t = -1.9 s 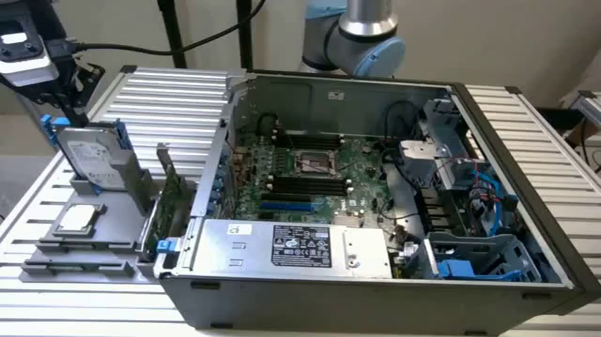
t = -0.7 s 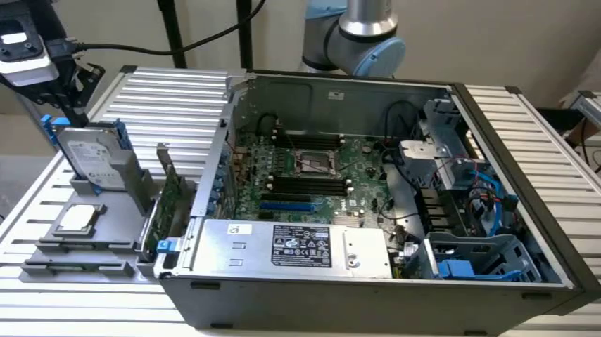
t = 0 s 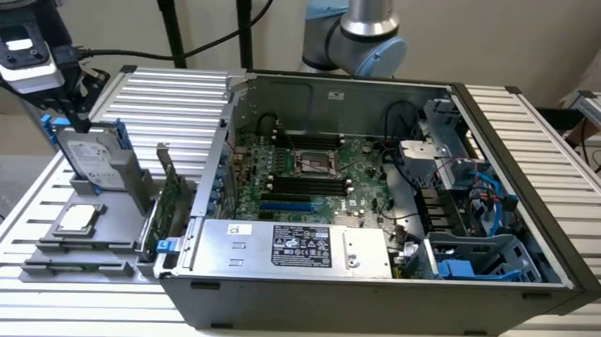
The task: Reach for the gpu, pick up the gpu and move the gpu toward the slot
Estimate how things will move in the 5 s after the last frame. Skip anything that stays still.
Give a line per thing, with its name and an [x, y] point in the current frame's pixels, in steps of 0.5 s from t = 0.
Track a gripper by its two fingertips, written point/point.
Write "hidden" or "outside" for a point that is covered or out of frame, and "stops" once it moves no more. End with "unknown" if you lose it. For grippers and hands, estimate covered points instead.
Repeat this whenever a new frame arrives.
robot gripper: [80, 132]/[87, 131] [85, 138]/[92, 137] [90, 145]/[98, 144] [98, 152]/[105, 151] [108, 158]/[116, 157] [121, 163]/[130, 162] [129, 167]/[136, 166] [133, 171]/[140, 170] stops

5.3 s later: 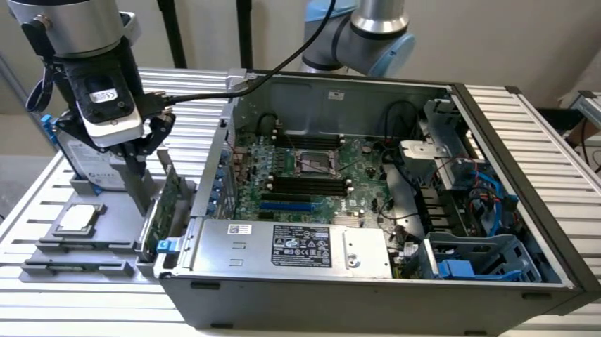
robot gripper: [134, 173]/[142, 172] [128, 173]/[149, 172] [123, 173]/[153, 173] [123, 176]/[155, 176] [125, 181]/[157, 181] [126, 185]/[158, 185] [127, 189]/[158, 190] [128, 195]/[159, 196] [131, 199]/[162, 200] [134, 203]/[164, 203] [137, 206]/[166, 206]

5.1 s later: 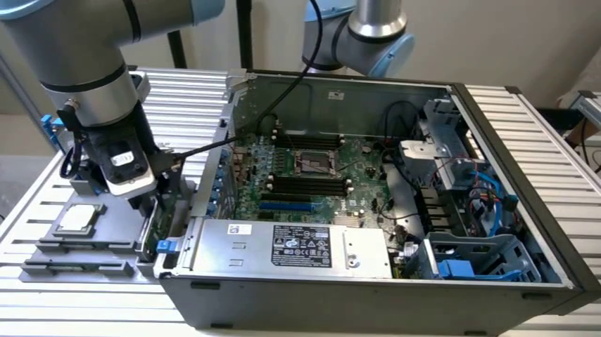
robot gripper: [137, 207]/[166, 207] [139, 210]/[169, 210] [141, 212]/[170, 212] [143, 213]/[168, 212] [144, 214]/[167, 213] [145, 215]/[166, 214] stops

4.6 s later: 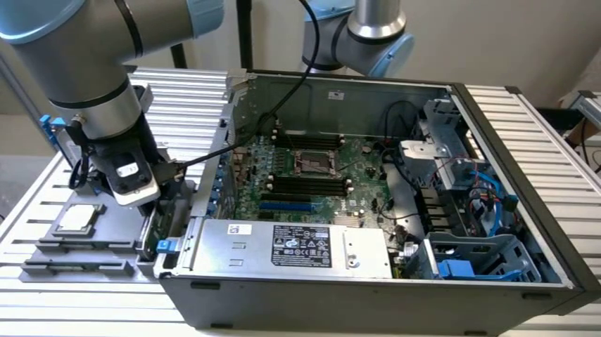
green graphics card: [160, 212] [160, 212] [159, 212] [158, 211] [157, 211] [155, 210] [154, 209] [151, 206] [149, 203] [146, 199] [141, 191]
robot gripper: [148, 215]/[159, 214] [148, 215]/[159, 214] [148, 215]/[159, 214] [147, 214]/[158, 213] [147, 214]/[157, 213] [146, 213]/[156, 212] [144, 212]/[154, 211] [140, 207]/[152, 206] [137, 202]/[149, 201] [133, 196]/[146, 194] [127, 186]/[143, 184]

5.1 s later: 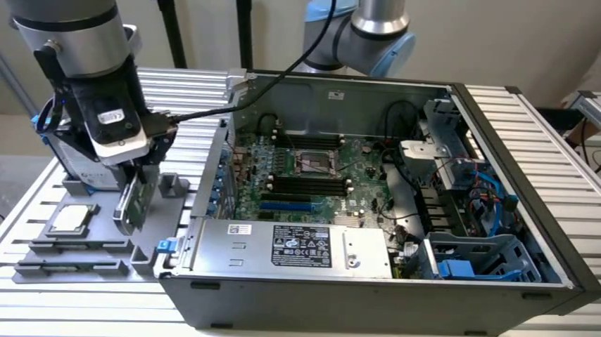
green graphics card: [140, 189] [139, 180] [140, 171] [147, 161] [155, 149] [168, 137] [183, 130] [202, 125] [224, 125] [247, 125] [268, 125]
robot gripper: [127, 183]/[143, 182] [128, 172]/[144, 170] [131, 159]/[147, 158] [135, 146]/[152, 145] [144, 132]/[161, 131] [159, 118]/[176, 117] [175, 110]/[193, 109] [194, 105]/[212, 105] [217, 106]/[235, 106] [240, 106]/[258, 106] [261, 107]/[279, 107]

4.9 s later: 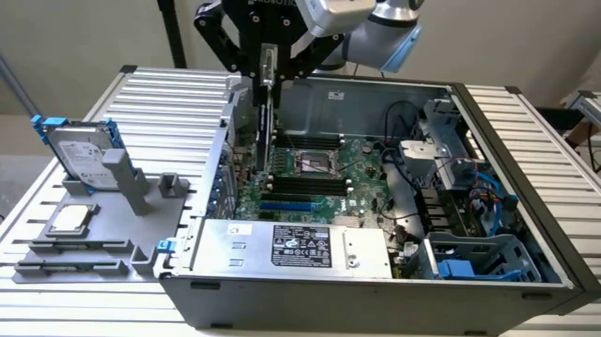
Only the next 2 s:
green graphics card: [265, 125] [281, 124] [297, 123] [313, 122] [322, 122]
robot gripper: [258, 107]/[276, 107] [274, 107]/[291, 107] [289, 107]/[306, 107] [304, 107]/[321, 107] [314, 107]/[331, 108]

